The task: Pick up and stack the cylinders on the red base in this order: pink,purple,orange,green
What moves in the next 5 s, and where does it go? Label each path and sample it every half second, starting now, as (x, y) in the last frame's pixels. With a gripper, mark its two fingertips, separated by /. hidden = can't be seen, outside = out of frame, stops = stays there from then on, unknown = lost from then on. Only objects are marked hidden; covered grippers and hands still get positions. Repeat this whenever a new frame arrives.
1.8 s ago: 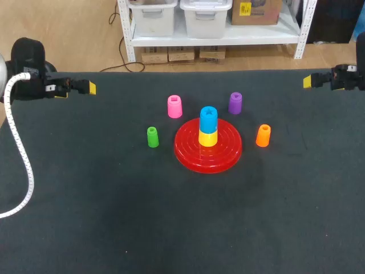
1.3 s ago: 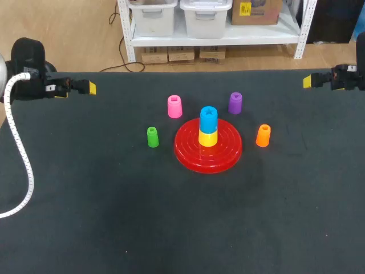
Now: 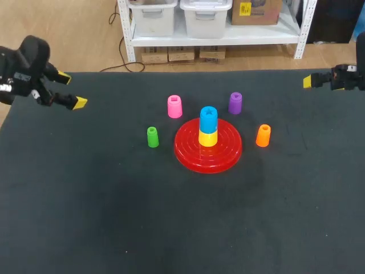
robot's left gripper: (69, 83)/(84, 103) (81, 83)/(89, 107) (79, 87)/(71, 116) (77, 86)/(72, 111) (76, 90)/(70, 117) (77, 98)/(68, 125) (79, 98)/(71, 124) stops
robot's right gripper: (306, 84)/(332, 86) (306, 84)/(332, 86) (306, 84)/(332, 86) (306, 84)/(332, 86) (306, 84)/(332, 86) (306, 84)/(332, 86) (306, 84)/(332, 86) (296, 65)/(322, 58) (238, 59)/(259, 37) (233, 54)/(253, 32) (195, 72)/(203, 43)

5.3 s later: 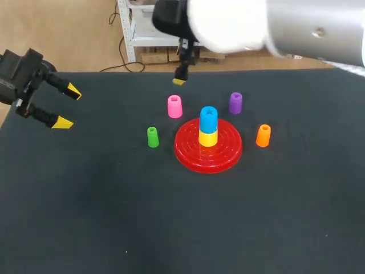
robot's right gripper: (178, 81)/(181, 54) (172, 91)/(176, 68) (172, 91)/(175, 68) (172, 106)/(172, 82) (174, 106)/(175, 84) (172, 111)/(172, 89) (173, 113)/(173, 91) (175, 113)/(174, 91) (176, 117)/(173, 95) (176, 119)/(173, 97) (176, 117)/(173, 98)

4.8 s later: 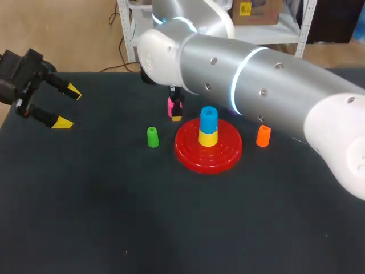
pink cylinder: (175, 107) (176, 109) (176, 105) (178, 97) (185, 81) (192, 85) (199, 93) (206, 101) (207, 104) stops
robot's right gripper: (176, 119)/(173, 97) (175, 113)/(174, 103) (175, 112)/(174, 103) (176, 93)/(175, 84) (181, 78)/(182, 69) (201, 76)/(203, 68) (206, 85)/(209, 78) (205, 97)/(208, 90) (205, 107)/(208, 98) (204, 105)/(208, 95) (208, 105)/(212, 95)

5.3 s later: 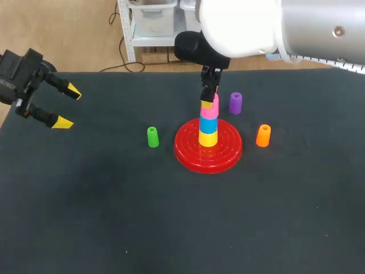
robot's right gripper: (208, 106)/(211, 96) (207, 106)/(210, 97) (206, 107)/(209, 97) (205, 109)/(208, 100) (202, 107)/(205, 98) (201, 100)/(208, 78) (226, 94)/(236, 72) (228, 103)/(237, 82) (230, 110)/(240, 90) (232, 114)/(242, 93) (234, 113)/(243, 93)

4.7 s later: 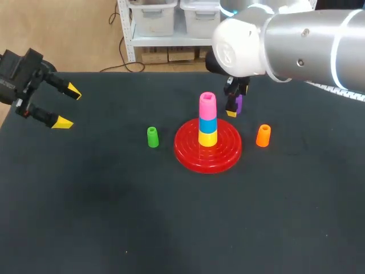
purple cylinder: (236, 103) (236, 103) (236, 102) (236, 103) (236, 103) (236, 103) (236, 103) (236, 103) (236, 103) (236, 104) (236, 91)
robot's right gripper: (233, 114)/(243, 94) (234, 114)/(242, 93) (232, 111)/(240, 91) (231, 108)/(239, 88) (234, 105)/(243, 84) (234, 106)/(242, 86) (232, 108)/(240, 89) (233, 109)/(241, 90) (234, 106)/(239, 94) (236, 104)/(239, 97) (236, 92)/(239, 85)

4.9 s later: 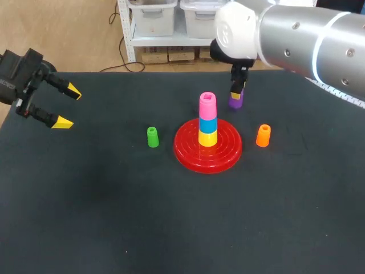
purple cylinder: (237, 98) (235, 66) (225, 67) (214, 68) (209, 80) (208, 84) (206, 86) (211, 90) (209, 87) (208, 90) (207, 93)
robot's right gripper: (236, 97)/(239, 90) (235, 64)/(239, 56) (226, 52)/(229, 44) (213, 64)/(216, 56) (211, 79)/(214, 70) (207, 81)/(210, 73) (206, 83)/(210, 76) (212, 87)/(215, 80) (209, 85)/(212, 77) (209, 88)/(212, 80) (207, 92)/(210, 84)

